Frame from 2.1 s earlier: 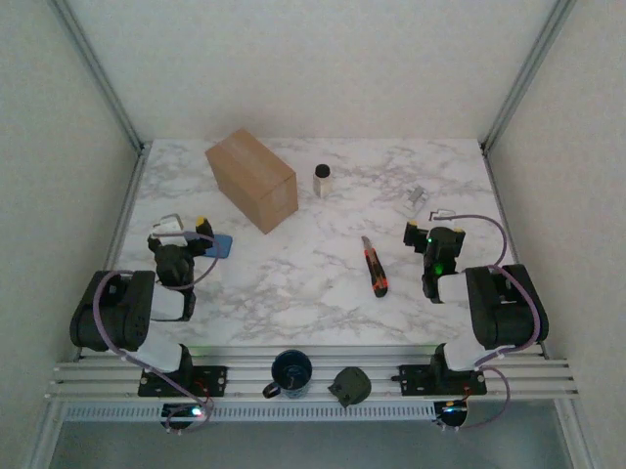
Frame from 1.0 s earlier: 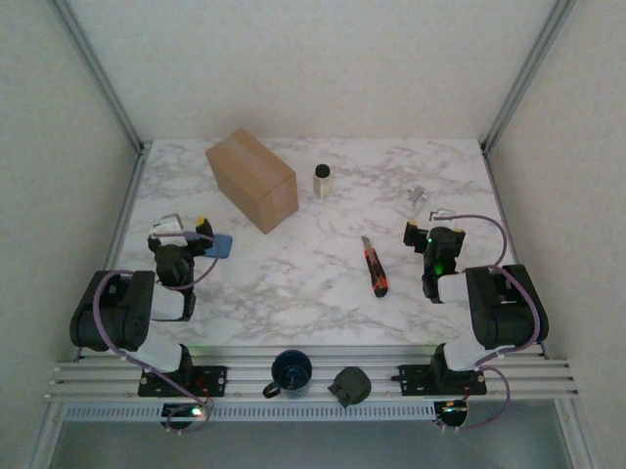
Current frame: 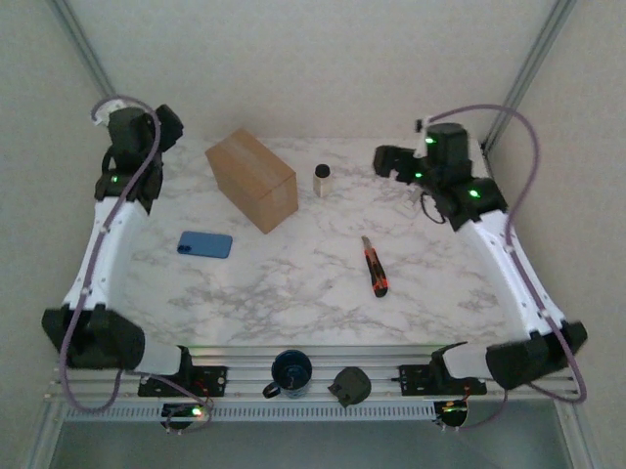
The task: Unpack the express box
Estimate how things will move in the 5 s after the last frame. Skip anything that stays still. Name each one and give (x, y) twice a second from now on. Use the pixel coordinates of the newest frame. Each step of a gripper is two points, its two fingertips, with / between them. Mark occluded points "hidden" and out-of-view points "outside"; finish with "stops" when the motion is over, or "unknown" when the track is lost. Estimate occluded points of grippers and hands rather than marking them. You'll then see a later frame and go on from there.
brown cardboard box: (252, 182) (252, 182) (253, 182) (254, 183) (260, 191) (276, 201) (291, 204) (291, 204) (290, 207) stops
robot's left gripper: (133, 140)/(163, 115) (178, 149)/(207, 132) (197, 140)/(224, 128) (212, 140)/(235, 130) (214, 155)/(235, 146) (237, 177)/(258, 168) (234, 176)/(258, 167) (209, 193)/(232, 181) (218, 223)/(236, 211) (205, 213)/(228, 199) (218, 176)/(238, 162)
robot's right gripper: (382, 155)/(420, 161) (304, 155)/(334, 157) (273, 169)/(299, 168) (271, 171)/(294, 171) (278, 182)/(301, 183) (300, 194)/(329, 195) (327, 188)/(358, 194) (311, 173)/(336, 174) (307, 191)/(327, 195) (316, 194)/(339, 199) (320, 174)/(344, 174)

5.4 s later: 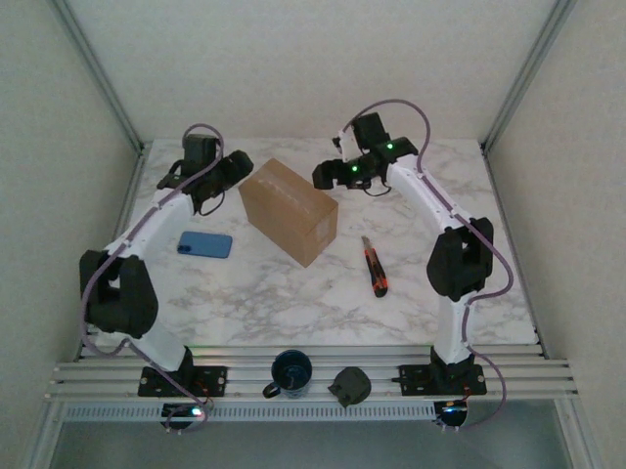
orange and black utility knife: (375, 268) (375, 268) (375, 268) (375, 268) (375, 268) (374, 268) (373, 268) (373, 268) (377, 260) (379, 242) (368, 227)
robot's left gripper: (226, 179)/(246, 164) (242, 161)/(264, 150) (253, 173)/(273, 164) (247, 180)/(268, 171) (221, 149)/(248, 137) (197, 157)/(226, 141) (200, 176)/(230, 159) (203, 173)/(232, 156) (236, 173)/(266, 161) (301, 195)/(327, 190) (340, 214)/(361, 212)
robot's right gripper: (317, 184)/(341, 184) (315, 208)/(345, 220) (315, 203)/(341, 220) (313, 203)/(340, 221) (355, 222)/(391, 231) (365, 273)/(398, 276) (365, 281)/(389, 283) (370, 281)/(386, 283) (374, 282)/(386, 283) (379, 258)/(391, 257) (367, 248)/(378, 246)

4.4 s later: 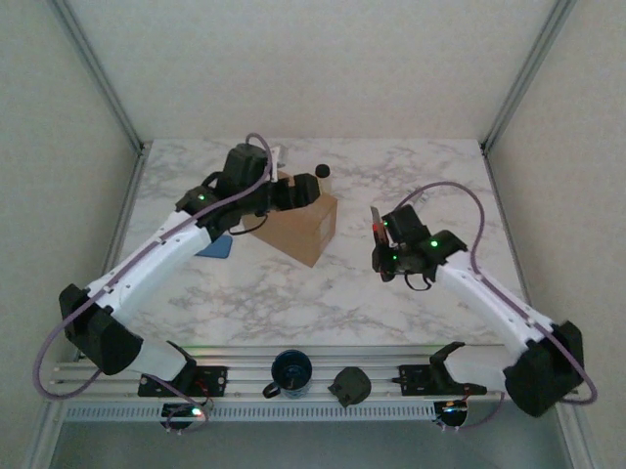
orange and black utility knife: (381, 246) (370, 228) (362, 222) (360, 221) (358, 225) (358, 226) (359, 227) (359, 228) (358, 228) (356, 219) (359, 191)
robot's left gripper: (290, 193)/(317, 188) (337, 212)/(359, 210) (354, 218)/(371, 216) (359, 219)/(369, 218) (359, 207)/(375, 205) (359, 210)/(371, 209) (357, 209)/(368, 208) (359, 209)/(365, 209) (360, 208)/(364, 208) (359, 197)/(362, 197) (363, 161)/(365, 163)
robot's right gripper: (379, 262)/(392, 262) (369, 249)/(381, 248) (360, 242)/(371, 241) (359, 241)/(369, 239) (357, 245)/(368, 243) (358, 245)/(368, 243) (359, 247)/(369, 245) (359, 248)/(369, 246) (356, 249)/(372, 246) (365, 234)/(390, 228) (362, 202)/(376, 187)

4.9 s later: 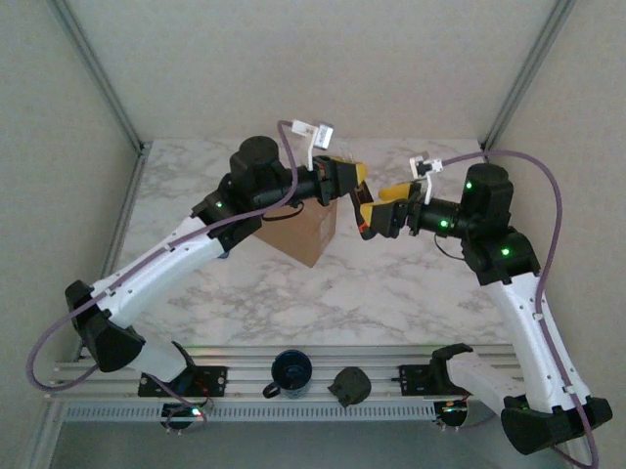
orange and black utility knife: (358, 195) (361, 174) (365, 173) (368, 173) (366, 174) (369, 174) (374, 174) (379, 174) (357, 177) (319, 183) (299, 189)
robot's left gripper: (363, 167)/(366, 168) (364, 144)/(366, 146) (371, 144)/(373, 146) (371, 145)/(372, 146) (368, 146)/(370, 147) (368, 146)/(370, 147) (367, 146)/(369, 149) (295, 132)/(325, 136) (192, 157)/(206, 146) (220, 180)/(231, 171) (252, 182)/(263, 175)
robot's right gripper: (362, 209)/(379, 195) (357, 181)/(361, 170) (358, 180)/(359, 172) (356, 181)/(357, 176) (357, 176)/(358, 172) (354, 177)/(354, 174) (354, 178)/(354, 175) (370, 167)/(374, 166) (343, 181)/(349, 179) (293, 176)/(297, 171) (293, 196)/(298, 192)

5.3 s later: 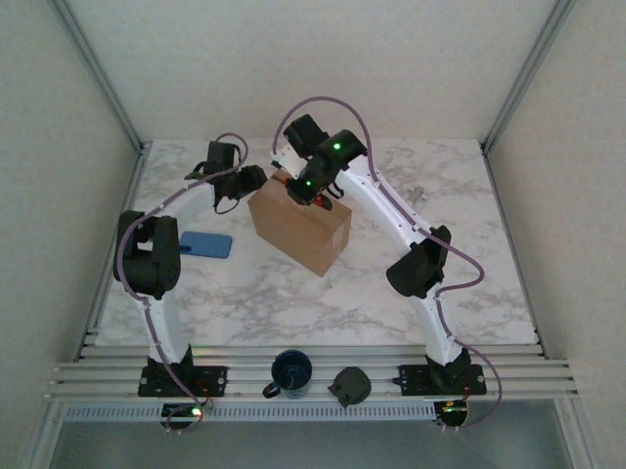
robot's left gripper: (251, 186)/(263, 179) (225, 169)/(240, 161) (231, 199)/(250, 188) (238, 205)/(255, 195) (240, 208)/(256, 198) (241, 208)/(256, 198) (244, 206)/(257, 198) (248, 204)/(258, 197) stops

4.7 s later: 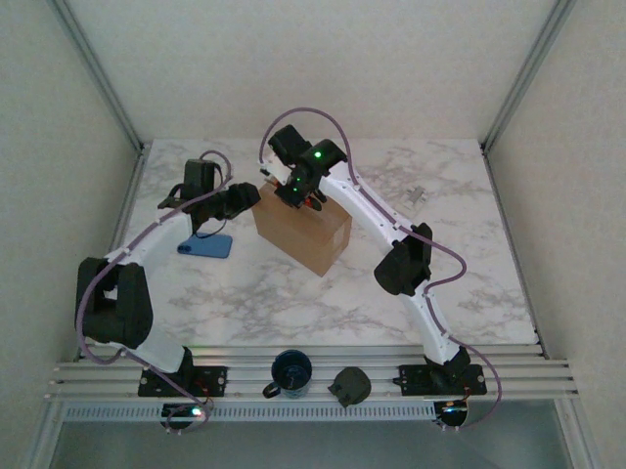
brown cardboard box: (301, 223) (301, 223) (301, 223) (302, 223) (302, 224) (302, 225) (302, 237) (300, 239) (300, 239) (309, 223) (310, 219)
orange and black utility knife: (295, 195) (296, 196) (296, 197) (297, 198) (299, 199) (300, 200) (308, 204) (308, 204) (307, 205) (303, 202) (309, 195)
robot's right gripper: (290, 198)/(294, 193) (291, 199)/(294, 194) (291, 200)/(295, 195) (293, 200)/(297, 195) (296, 202)/(300, 197) (298, 205)/(302, 200) (306, 209)/(309, 204) (306, 209)/(311, 205) (305, 211)/(309, 206) (301, 207)/(305, 202) (300, 206)/(304, 202)

